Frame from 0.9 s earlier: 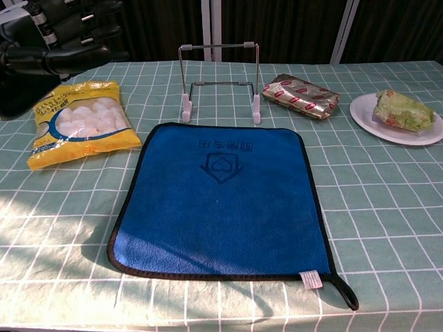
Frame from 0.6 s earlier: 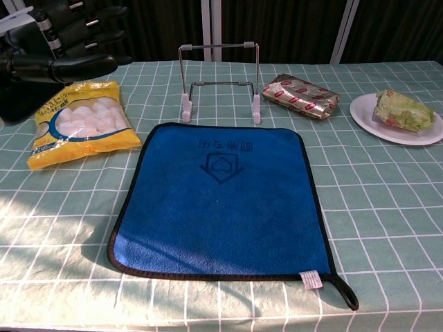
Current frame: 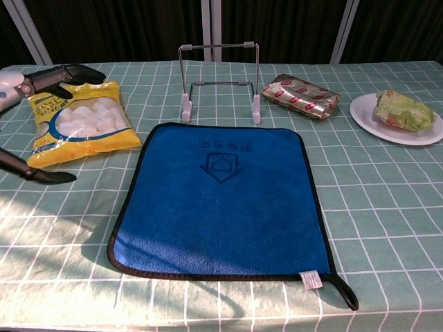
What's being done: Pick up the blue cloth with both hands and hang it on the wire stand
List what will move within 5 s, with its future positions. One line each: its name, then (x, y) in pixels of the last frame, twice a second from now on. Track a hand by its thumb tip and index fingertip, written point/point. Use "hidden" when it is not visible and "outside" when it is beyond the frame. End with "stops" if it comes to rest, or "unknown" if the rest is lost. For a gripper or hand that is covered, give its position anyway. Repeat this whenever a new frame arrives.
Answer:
blue cloth with dark grey back: (222, 202) (222, 202) (222, 202) (222, 202) (222, 202) (223, 202) (226, 201) (233, 196) (240, 188) (243, 181) (245, 175)
left robot hand: (76, 178)/(105, 77) (44, 250)/(98, 158) (86, 266)/(134, 188) (112, 266)/(152, 205) (119, 265)/(148, 227) (129, 257)/(144, 239) (148, 234)/(155, 223) (170, 201)/(173, 195) (182, 165)/(184, 159) (187, 147)/(188, 140) (186, 131)/(187, 123)
right robot hand: outside outside outside outside outside outside outside outside (427, 278)/(409, 180) (348, 285)/(340, 179) (297, 271)/(300, 169)

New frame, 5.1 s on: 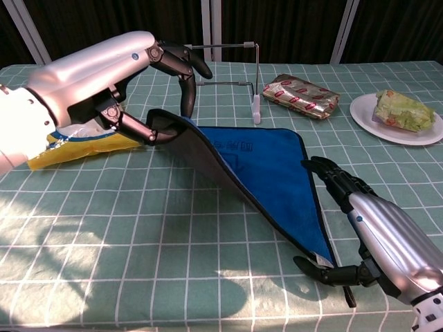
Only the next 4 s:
blue cloth with dark grey back: (245, 174) (244, 167) (236, 151) (225, 115) (219, 83) (216, 53) (210, 43) (214, 61) (219, 77)
left robot hand: (184, 128)/(186, 119) (172, 132)/(179, 120) (163, 115)/(167, 103) (132, 66)/(133, 55) (137, 28)/(142, 17) outside outside outside outside
right robot hand: (294, 259)/(302, 163) (328, 233)/(321, 206) (335, 194)/(331, 173) (326, 91)/(324, 74) (299, 19)/(299, 3) outside outside outside outside

